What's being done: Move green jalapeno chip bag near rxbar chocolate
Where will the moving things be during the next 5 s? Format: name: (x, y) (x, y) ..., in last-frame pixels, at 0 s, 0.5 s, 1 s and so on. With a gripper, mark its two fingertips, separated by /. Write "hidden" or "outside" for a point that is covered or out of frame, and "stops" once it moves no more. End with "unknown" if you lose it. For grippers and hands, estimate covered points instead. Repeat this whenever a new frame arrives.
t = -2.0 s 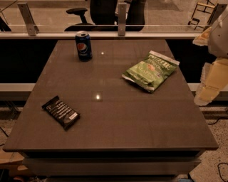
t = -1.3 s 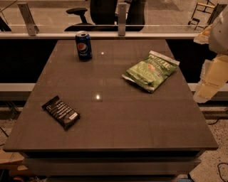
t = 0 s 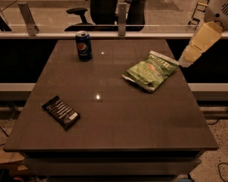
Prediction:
robot gripper: (182, 65)/(191, 50) (181, 60)/(191, 47) (179, 57)/(190, 44) (177, 43)/(193, 38) (169, 23)/(196, 33) (161, 15)/(200, 34) (157, 9)/(206, 32) (155, 10)/(206, 34) (150, 18)/(206, 37) (145, 24)/(200, 38) (143, 30)/(197, 42)

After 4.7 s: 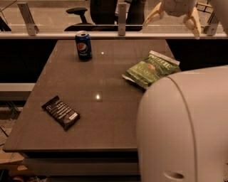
robot gripper: (143, 26)/(198, 38) (143, 32)/(197, 44) (146, 39)/(199, 55) (149, 45)/(202, 69) (149, 47)/(198, 79) (146, 47)/(190, 79) (142, 48)/(185, 78) (137, 52)/(181, 77) (136, 57)/(173, 77) (139, 63)/(164, 77) (143, 68)/(157, 75)

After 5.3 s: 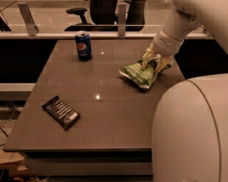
green jalapeno chip bag: (146, 69) (145, 68) (145, 68) (145, 68) (145, 68) (145, 68) (144, 69) (142, 71) (139, 75) (133, 80) (123, 85)
robot gripper: (143, 69)/(155, 73) (143, 68)/(155, 72) (144, 68)/(154, 71) (144, 68)/(154, 71) (145, 68)/(154, 70) (146, 67)/(154, 69) (145, 67)/(153, 69) (143, 70)/(152, 71) (140, 73)/(149, 75) (134, 78)/(143, 78) (124, 81)/(133, 82)

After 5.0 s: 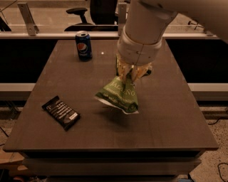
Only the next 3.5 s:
green jalapeno chip bag: (123, 85) (115, 94) (109, 102) (106, 109) (103, 116) stops
robot gripper: (124, 81)/(133, 82) (116, 88)/(125, 89) (109, 97)/(119, 97) (106, 103)/(116, 103) (104, 109)/(114, 109) (104, 109)/(114, 109) (103, 109)/(114, 109) (80, 104)/(134, 109)

